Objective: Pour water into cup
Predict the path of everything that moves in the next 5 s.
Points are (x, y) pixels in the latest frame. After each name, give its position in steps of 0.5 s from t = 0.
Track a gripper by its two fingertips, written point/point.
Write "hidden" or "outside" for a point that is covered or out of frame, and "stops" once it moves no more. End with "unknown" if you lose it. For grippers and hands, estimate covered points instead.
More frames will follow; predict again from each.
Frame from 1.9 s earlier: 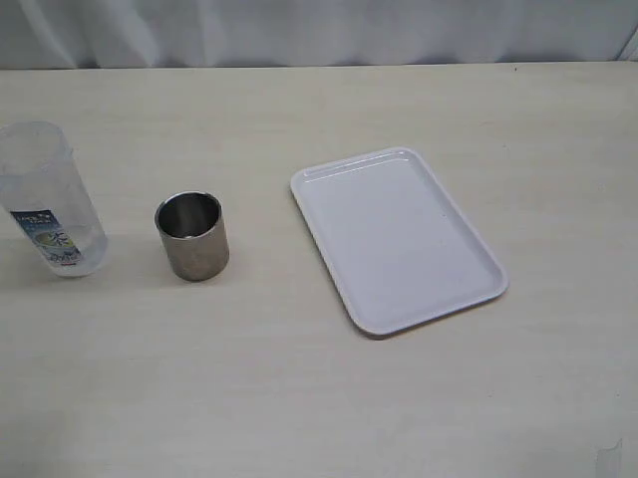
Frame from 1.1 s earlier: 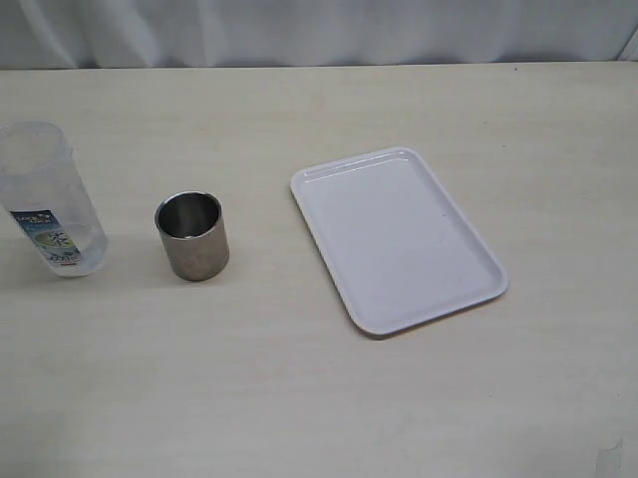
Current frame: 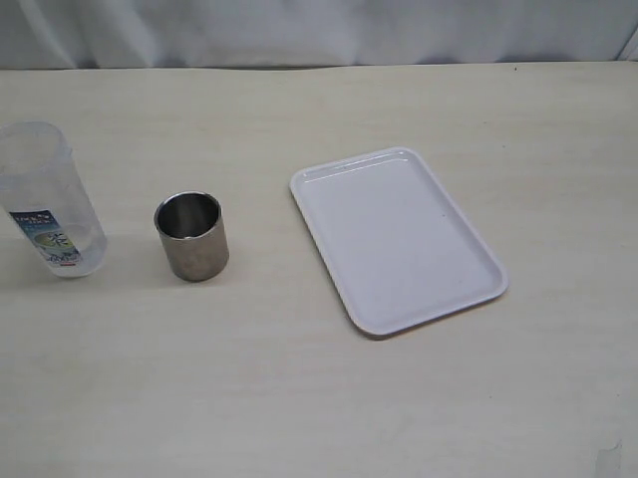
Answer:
robot's left gripper: outside outside outside/(43, 180) outside/(70, 212) (5, 192)/(98, 203) (8, 188)/(100, 199) (7, 188)/(99, 198) (17, 185)/(81, 191) (25, 185)/(88, 192) (25, 185)/(88, 192) (32, 186)/(94, 194)
robot's right gripper: outside outside outside outside outside outside outside (598, 183)/outside (533, 205)/(621, 140) (426, 217)/(489, 141) (297, 218)/(348, 148)

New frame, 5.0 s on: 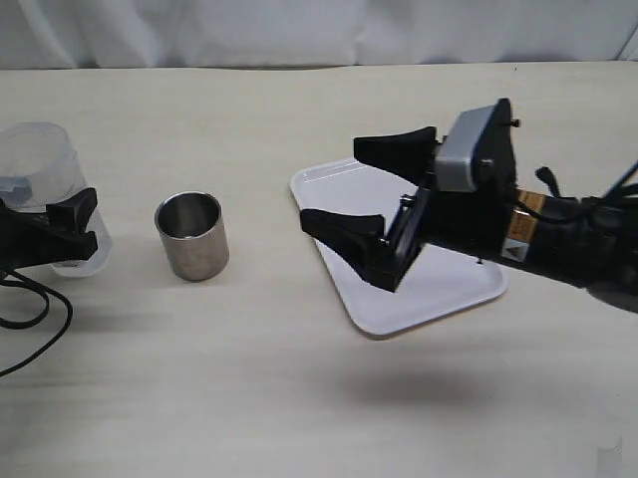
clear plastic container with label: (55, 202) (55, 202) (55, 202) (55, 202) (55, 202) (55, 202) (60, 201) (87, 193) (118, 173) (135, 132) (137, 117)
stainless steel cup: (192, 236) (192, 236) (190, 234) (189, 231) (187, 228) (186, 228) (186, 226) (186, 218) (230, 201) (228, 217) (229, 211)
robot's left gripper: (32, 186)/(94, 194) (32, 186)/(94, 194) (32, 186)/(94, 194) (33, 186)/(95, 194) (33, 186)/(95, 194) (33, 186)/(95, 194) (33, 186)/(95, 194) (73, 175)/(129, 189) (105, 150)/(156, 171) (126, 107)/(172, 140) (131, 92)/(175, 136)
robot's right gripper: (297, 218)/(348, 148) (208, 225)/(250, 161) (199, 234)/(237, 175) (197, 248)/(230, 186) (155, 260)/(187, 193) (157, 260)/(189, 196) (161, 252)/(185, 202) (160, 243)/(185, 194) (201, 221)/(228, 180) (206, 243)/(225, 195) (202, 233)/(220, 184)

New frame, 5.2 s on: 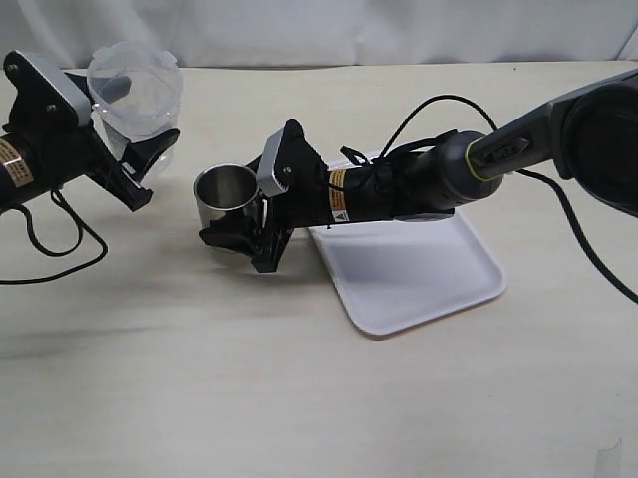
clear plastic container with label: (139, 111) (146, 103) (161, 109) (171, 118) (176, 121) (178, 124) (181, 124) (183, 124) (184, 125) (182, 123) (185, 118)
stainless steel cup: (229, 208) (229, 210) (229, 210) (228, 213) (228, 216) (228, 219) stops
robot's left gripper: (132, 86)/(176, 132) (137, 75)/(179, 126) (156, 84)/(194, 138) (165, 99)/(199, 152) (174, 96)/(200, 155) (178, 90)/(199, 151) (185, 83)/(203, 145) (187, 86)/(206, 148) (185, 90)/(200, 151) (187, 87)/(197, 149) (199, 86)/(206, 146)
robot's right gripper: (203, 235)/(219, 186) (203, 237)/(219, 187) (203, 237)/(219, 187) (203, 242)/(218, 191) (203, 243)/(218, 192) (203, 243)/(218, 193) (204, 252)/(216, 200) stops

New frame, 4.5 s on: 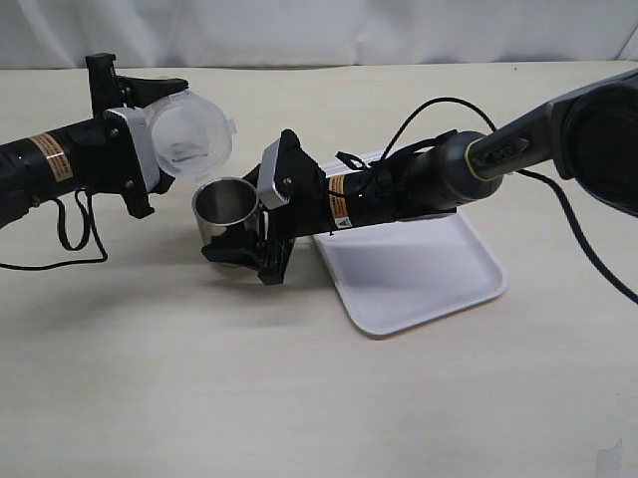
clear plastic container with label: (182, 123) (185, 118) (187, 112) (188, 105) (186, 87) (181, 68) (178, 61) (178, 61) (183, 64) (187, 68) (187, 68)
robot's left gripper: (187, 87)/(197, 149) (199, 86)/(206, 146) (197, 79)/(202, 138) (195, 70)/(196, 127) (194, 52)/(195, 109) (189, 34)/(191, 90) (181, 21)/(186, 77) (182, 21)/(186, 77) (195, 30)/(197, 85) stops

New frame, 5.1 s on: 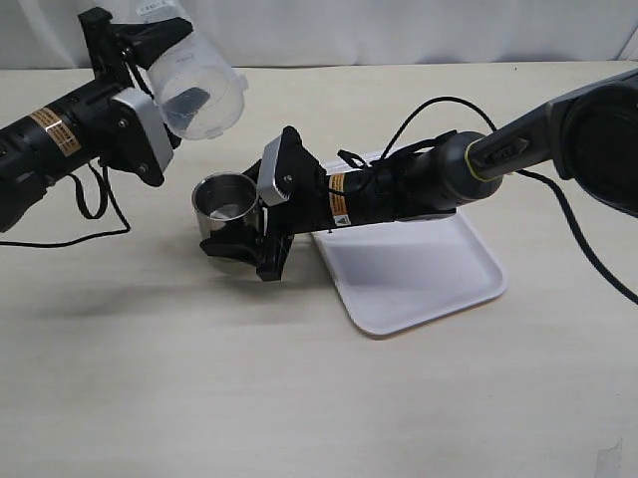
clear plastic container with label: (186, 68) (158, 86) (130, 103) (125, 92) (119, 81) (116, 76) stops
stainless steel cup: (228, 216) (229, 207) (231, 198) (242, 182) (253, 166) (259, 157) (259, 157) (305, 144) (364, 138) (387, 168) (387, 178)
robot's left gripper: (192, 28)/(204, 90) (108, 57)/(163, 88) (116, 93)/(168, 105) (115, 66)/(166, 81) (100, 66)/(148, 71) (101, 66)/(150, 71) (96, 92)/(156, 98) (78, 114)/(144, 122) (83, 119)/(149, 129) (88, 119)/(153, 131) (88, 119)/(153, 131)
robot's right gripper: (203, 245)/(216, 194) (201, 239)/(216, 188) (200, 224)/(219, 175) (196, 197)/(216, 146) (226, 182)/(248, 134) (230, 179)/(253, 132) (230, 178)/(253, 132) (251, 149)/(277, 102) (345, 154)/(375, 115) (354, 184)/(382, 146) (356, 192)/(385, 154)

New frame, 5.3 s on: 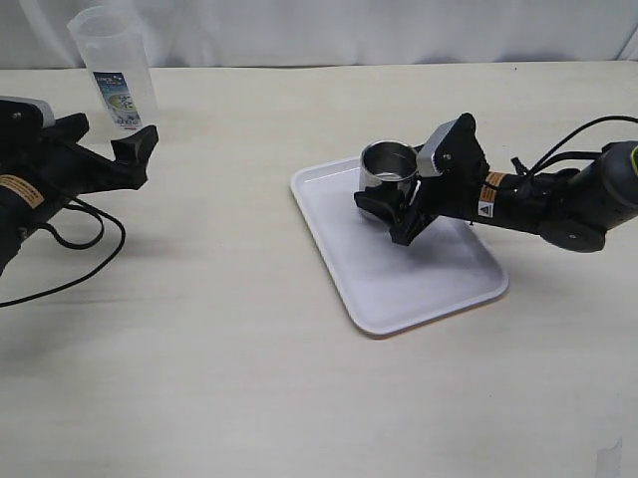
robot's left gripper: (88, 119)/(153, 131) (88, 119)/(153, 130) (88, 119)/(153, 130) (88, 119)/(153, 130) (87, 117)/(153, 129) (61, 83)/(135, 99) (5, 68)/(93, 84) outside/(30, 77) outside outside outside
robot's right gripper: (358, 194)/(386, 156) (354, 203)/(382, 165) (352, 205)/(385, 162) (350, 184)/(393, 132) (379, 84)/(412, 52) outside outside outside outside stops

